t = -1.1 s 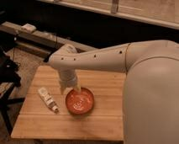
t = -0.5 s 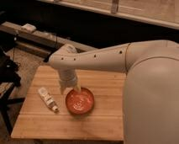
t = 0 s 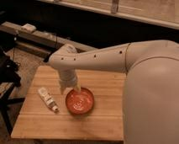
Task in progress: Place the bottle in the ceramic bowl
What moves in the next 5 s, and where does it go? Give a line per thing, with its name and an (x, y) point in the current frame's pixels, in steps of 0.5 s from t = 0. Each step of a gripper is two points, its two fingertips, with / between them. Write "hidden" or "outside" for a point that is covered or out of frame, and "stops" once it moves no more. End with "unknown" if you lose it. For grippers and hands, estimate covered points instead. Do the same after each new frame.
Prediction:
clear plastic bottle with white cap: (48, 100) (48, 100) (48, 100) (48, 100) (48, 100) (48, 100) (48, 100) (48, 100) (48, 100) (47, 96) (48, 85)
robot's right gripper: (63, 95)/(80, 93) (63, 95)/(80, 93) (63, 95)/(80, 93) (49, 100)/(66, 94) (34, 107)/(50, 97) (35, 107)/(50, 98) (36, 107)/(50, 97) (38, 103)/(52, 94) (43, 101)/(51, 95) (45, 94)/(47, 93) (45, 84)/(48, 82)

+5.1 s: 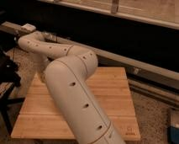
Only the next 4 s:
clear plastic bottle with white cap: (48, 83) (59, 81) (71, 84) (83, 89) (83, 94) (79, 96) (79, 99) (80, 102) (82, 101)
robot's right gripper: (48, 82)/(50, 81) (57, 80)/(60, 79) (67, 81)/(70, 80) (83, 87)/(85, 86) (81, 90)/(84, 89) (70, 95)/(80, 91) (70, 97)/(87, 92) stops

